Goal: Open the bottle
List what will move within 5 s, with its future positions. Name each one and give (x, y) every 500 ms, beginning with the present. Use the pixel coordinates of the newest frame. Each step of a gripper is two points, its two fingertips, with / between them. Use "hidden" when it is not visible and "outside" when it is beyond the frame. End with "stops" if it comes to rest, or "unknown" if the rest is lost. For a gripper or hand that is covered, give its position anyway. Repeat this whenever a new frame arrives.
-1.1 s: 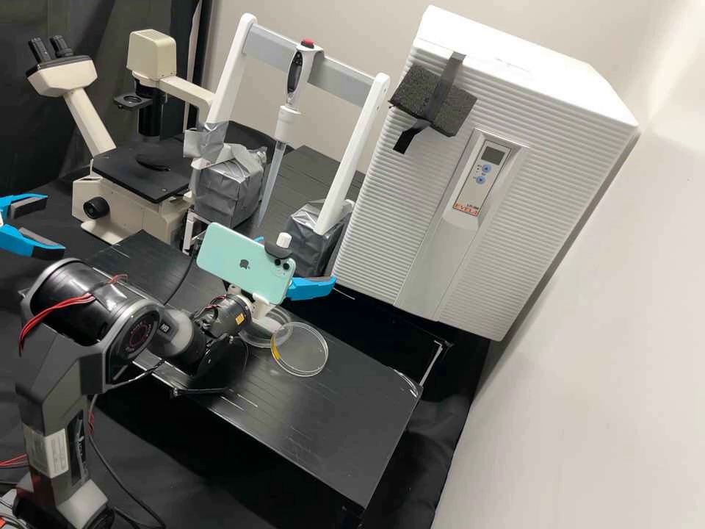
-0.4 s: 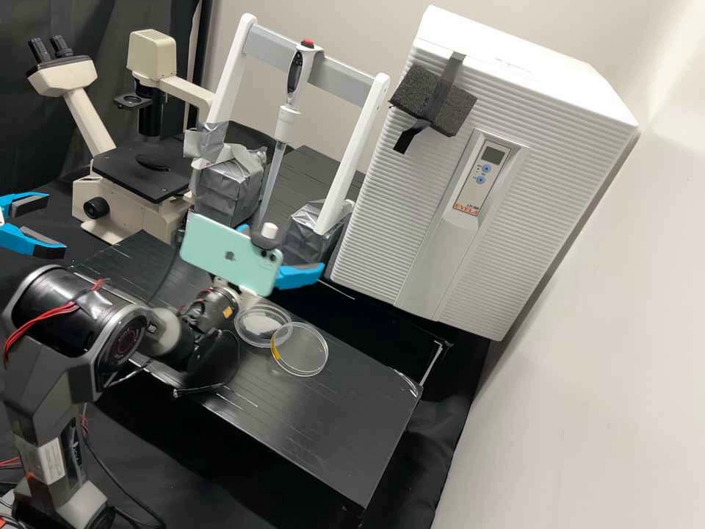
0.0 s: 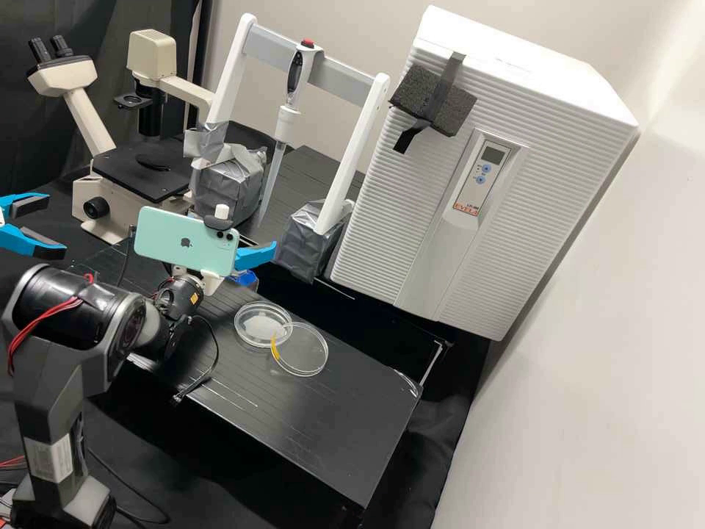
robot's right gripper: (279, 250)/(178, 217) (259, 256)/(207, 237) (256, 252)/(232, 242) (256, 250)/(232, 241) (252, 244)/(228, 234) (253, 246)/(229, 236) (255, 237)/(231, 227) (246, 247)/(221, 236) (216, 266)/(189, 256) (251, 291)/(145, 253) (263, 289)/(159, 238)

